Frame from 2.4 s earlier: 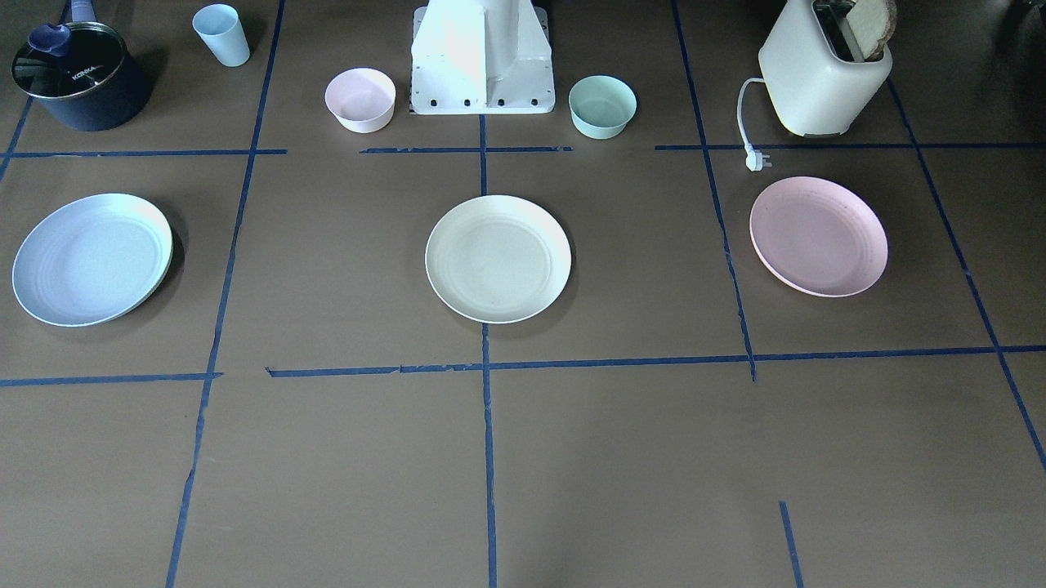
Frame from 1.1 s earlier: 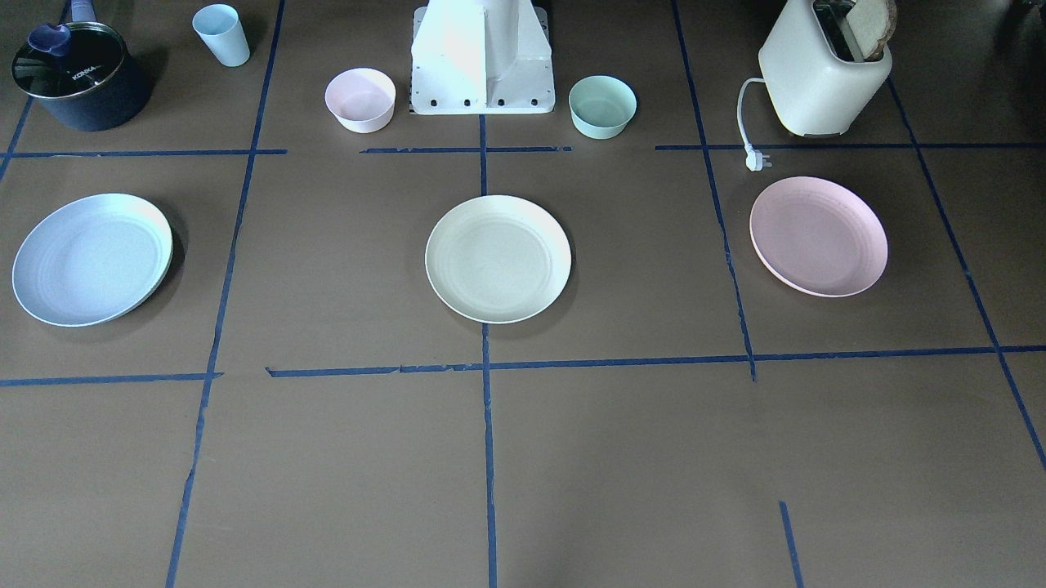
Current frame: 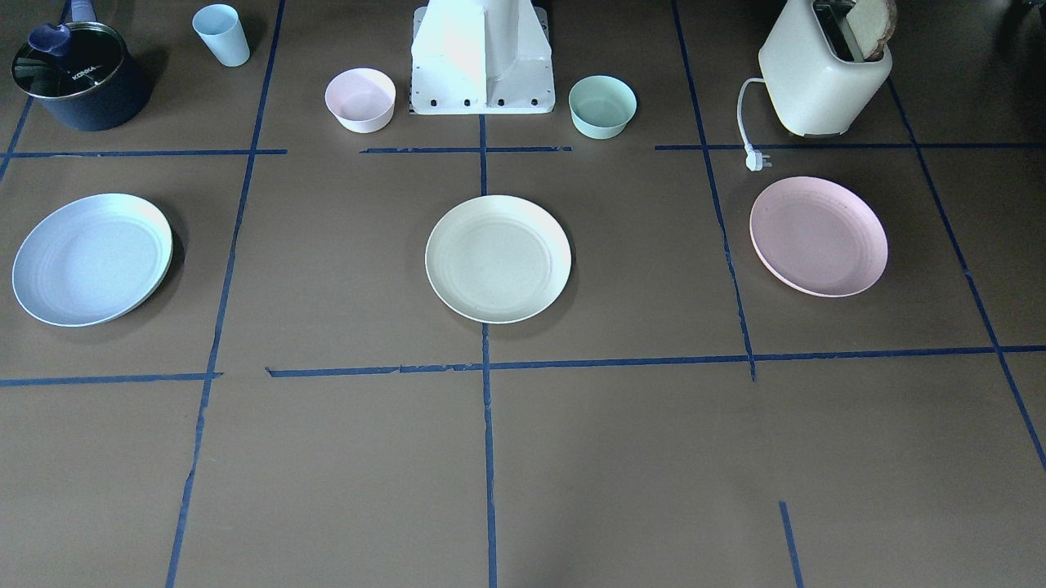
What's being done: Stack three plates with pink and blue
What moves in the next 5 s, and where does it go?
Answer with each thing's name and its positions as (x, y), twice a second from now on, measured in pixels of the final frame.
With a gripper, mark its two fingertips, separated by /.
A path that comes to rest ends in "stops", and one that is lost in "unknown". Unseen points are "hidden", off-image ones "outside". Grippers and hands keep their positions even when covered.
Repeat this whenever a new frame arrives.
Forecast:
pink plate: (819, 237) (819, 237) (819, 237) (819, 237) (817, 237) (816, 237) (818, 234) (820, 229) (778, 243) (673, 239) (561, 233)
robot's left gripper: outside outside (990, 253)/(943, 253) (926, 246)/(882, 245) (899, 241)/(856, 238) (881, 242)/(861, 241) (872, 238)/(871, 238) (880, 223)/(879, 223) (824, 236)/(823, 236) (669, 241)/(667, 241) (584, 225)/(582, 226)

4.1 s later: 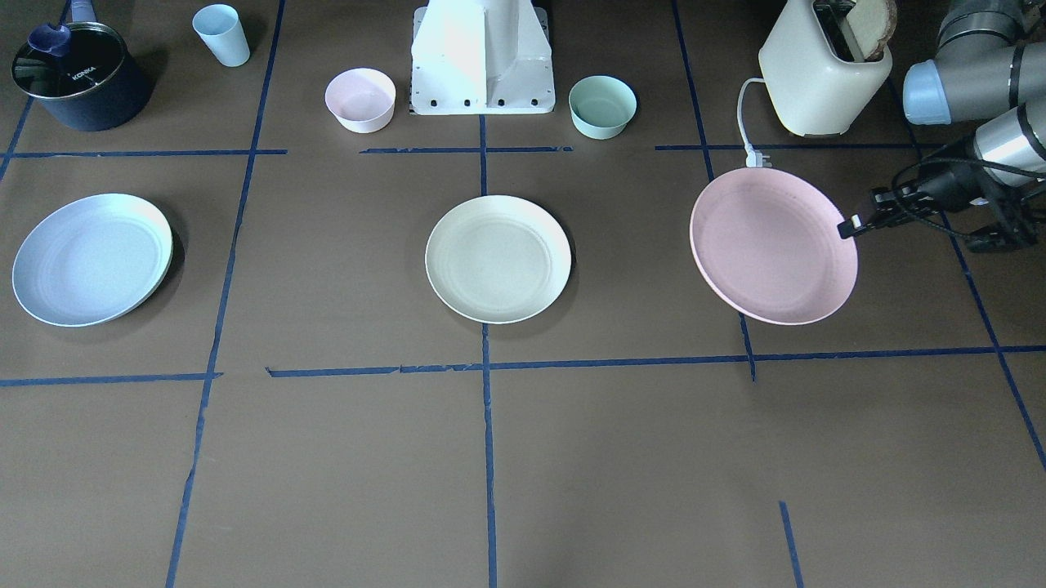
pink plate: (773, 245) (661, 239) (548, 232) (488, 233) (492, 243) (497, 254) stops
robot's left gripper: (810, 238)/(808, 238) (654, 240)/(653, 240) (578, 223)/(576, 223) (556, 219)/(554, 219) (575, 237)/(572, 238) (592, 223)/(550, 227) (619, 190)/(567, 198) (690, 181)/(634, 183) (764, 184)/(705, 183) (806, 191)/(746, 190) (868, 204)/(804, 202)
robot's right gripper: outside outside outside outside outside outside outside (30, 275)/outside (52, 273)/(1, 272) (44, 271)/(15, 270) (37, 269)/(33, 269)

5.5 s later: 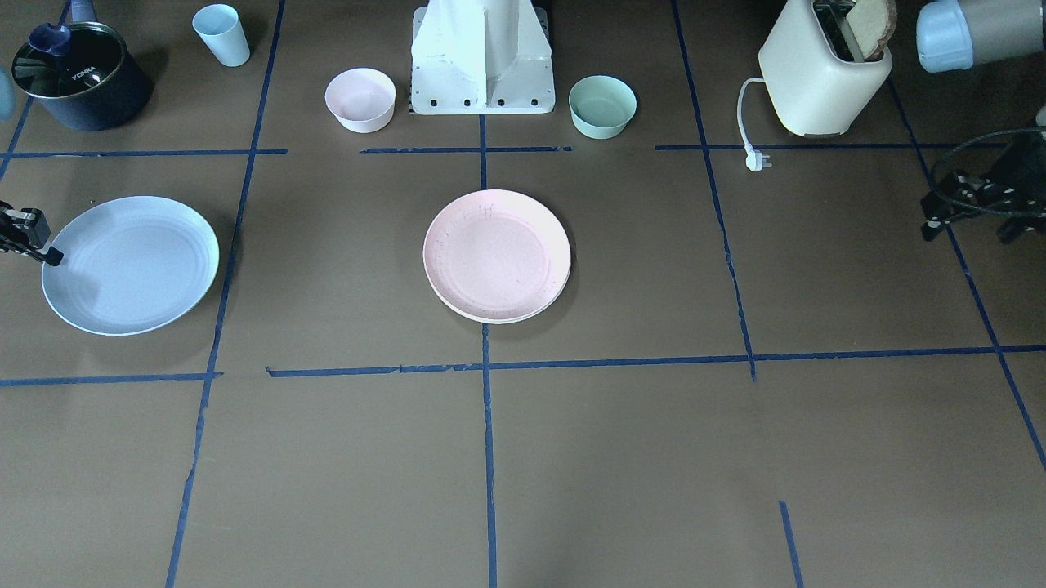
light blue plate: (129, 266) (217, 266) (304, 265) (384, 259) (456, 249) (492, 246) (494, 250) stops
robot's left gripper: (988, 237)/(918, 235) outside/(1010, 250) outside/(1039, 247) outside outside outside outside outside/(1044, 238) outside/(1042, 235) outside outside
robot's right gripper: (59, 260)/(56, 261) (125, 268)/(123, 268) (245, 266)/(243, 267) (362, 260)/(359, 261) (415, 247)/(412, 247) (424, 241)/(422, 242) (438, 238)/(422, 241) (440, 238)/(387, 247) (352, 255)/(289, 261) (194, 264)/(120, 275) (18, 255)/outside

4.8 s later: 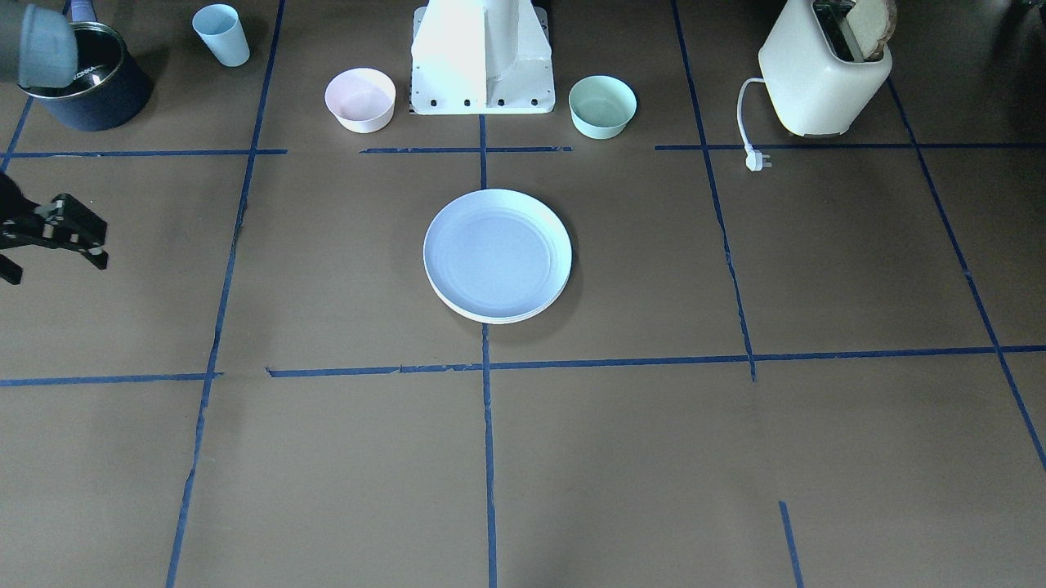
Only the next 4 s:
robot's right gripper: (98, 263)/(20, 277) outside outside outside stops

